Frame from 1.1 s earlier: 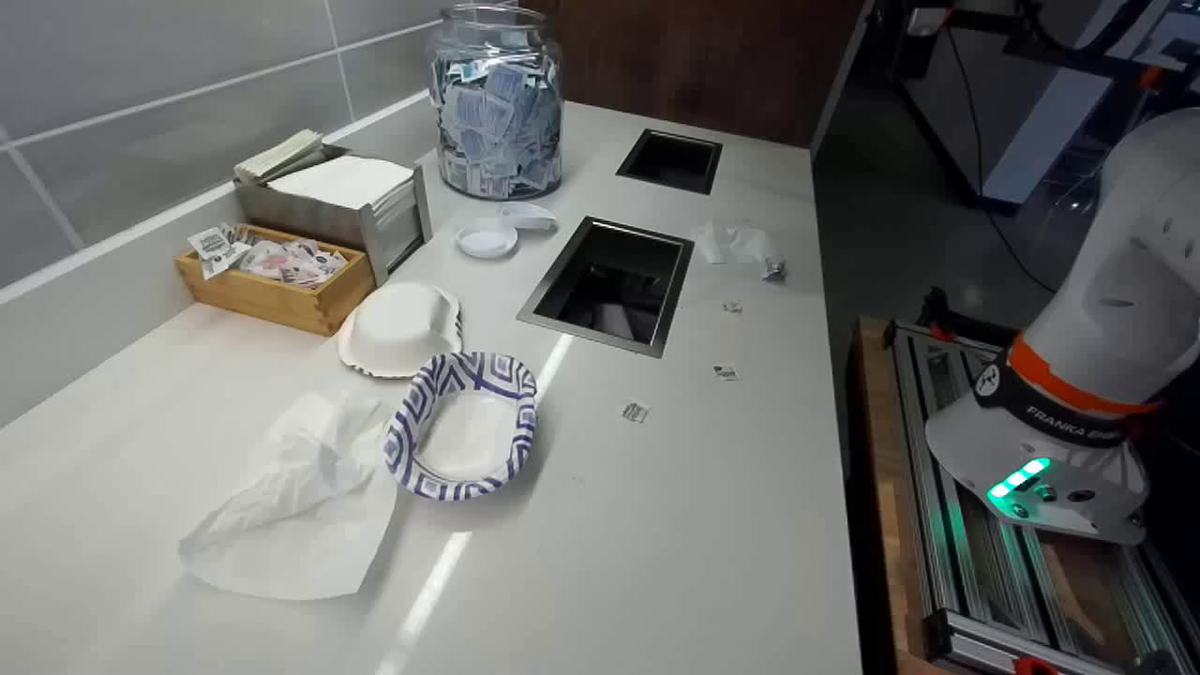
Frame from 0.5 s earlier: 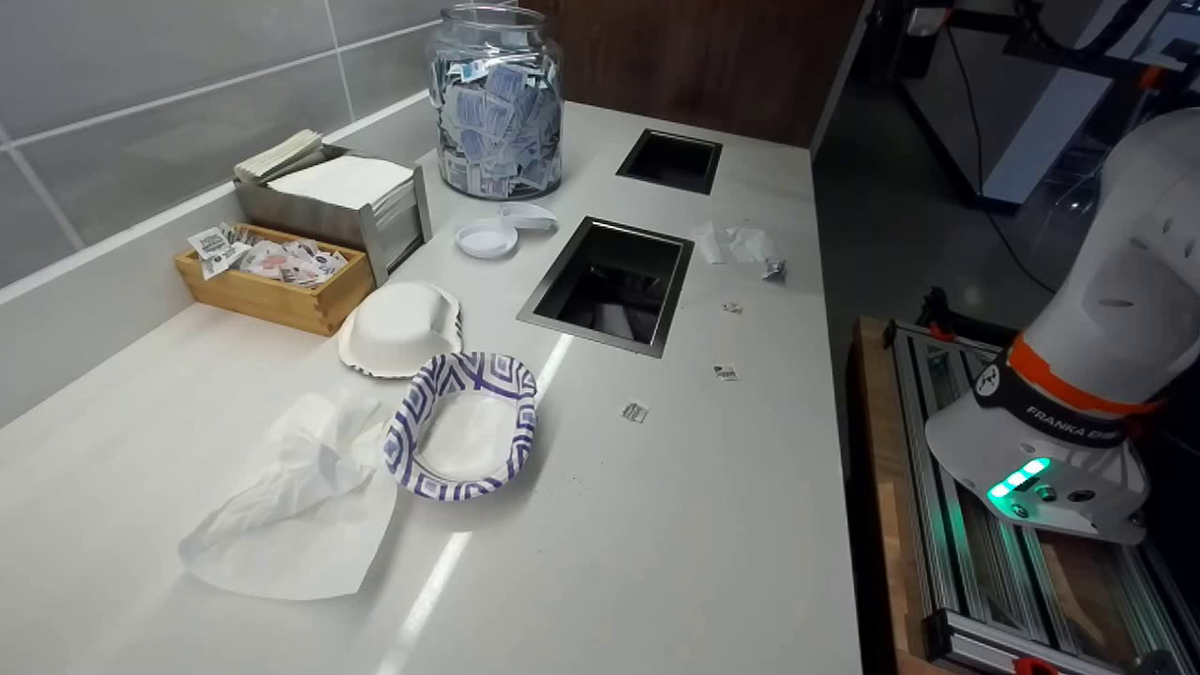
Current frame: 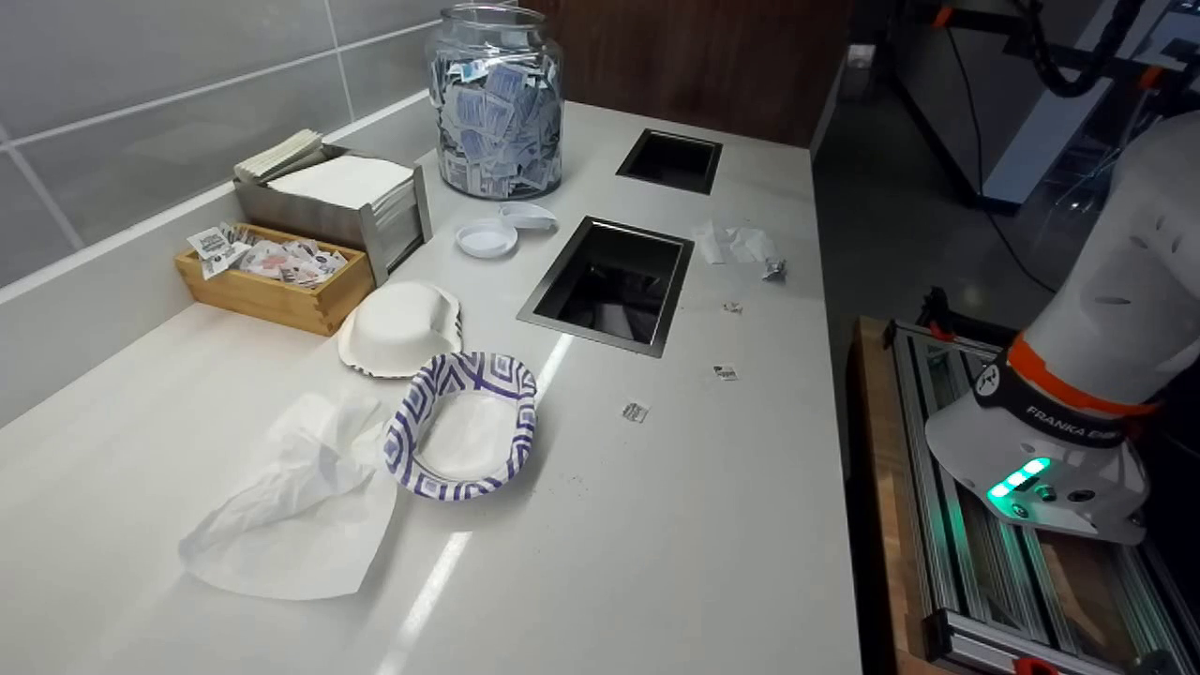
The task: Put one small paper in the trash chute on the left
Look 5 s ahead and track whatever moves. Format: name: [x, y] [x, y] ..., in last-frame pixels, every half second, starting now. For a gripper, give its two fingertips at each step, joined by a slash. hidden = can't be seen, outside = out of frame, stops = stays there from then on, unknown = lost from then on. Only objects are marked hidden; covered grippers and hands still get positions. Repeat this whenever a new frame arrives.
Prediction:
gripper: [864, 105]/[852, 106] [816, 178]/[772, 187] [795, 214]/[744, 229] [779, 249]/[729, 266] [784, 278]/[733, 295] [758, 298]/[721, 310] [739, 307]/[724, 312] [733, 303]/[723, 306] [745, 280]/[710, 292] [755, 269]/[710, 284] [742, 276]/[706, 288]

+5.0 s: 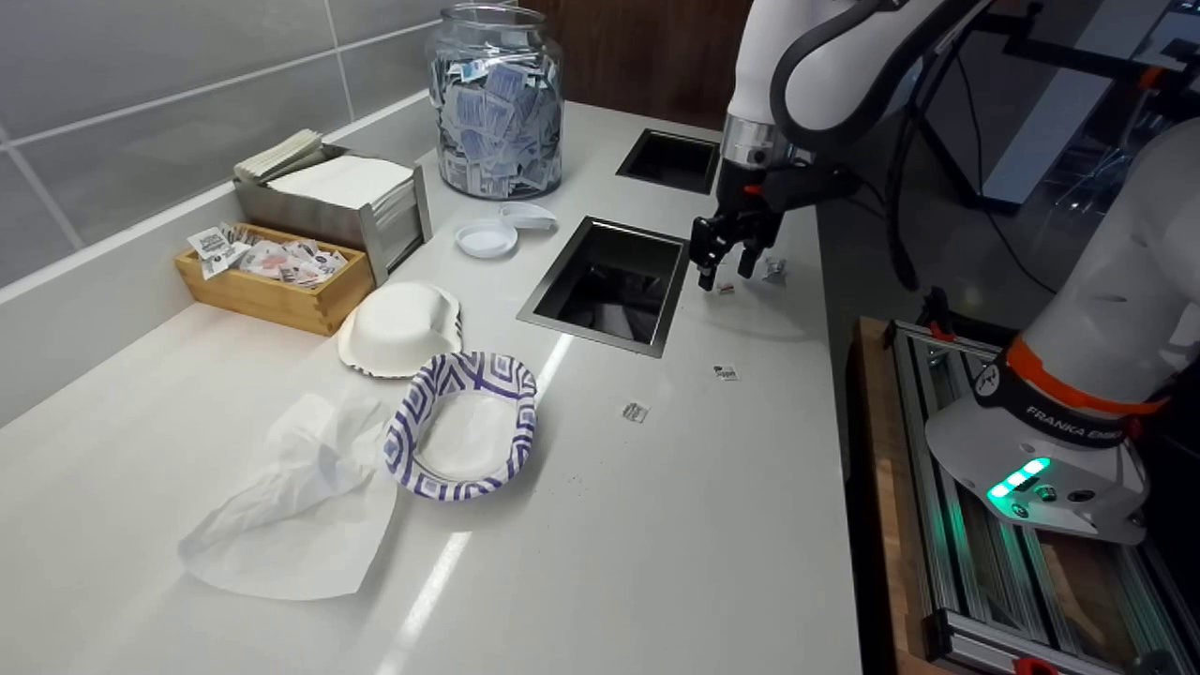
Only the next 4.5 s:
gripper: [742, 276]/[706, 288] [736, 286]/[714, 295] [724, 290]/[721, 291] [717, 278]/[716, 279] [680, 217]/[675, 219] [656, 205]/[644, 210] [663, 199]/[633, 211] [684, 180]/[642, 196] [740, 150]/[697, 163] unknown

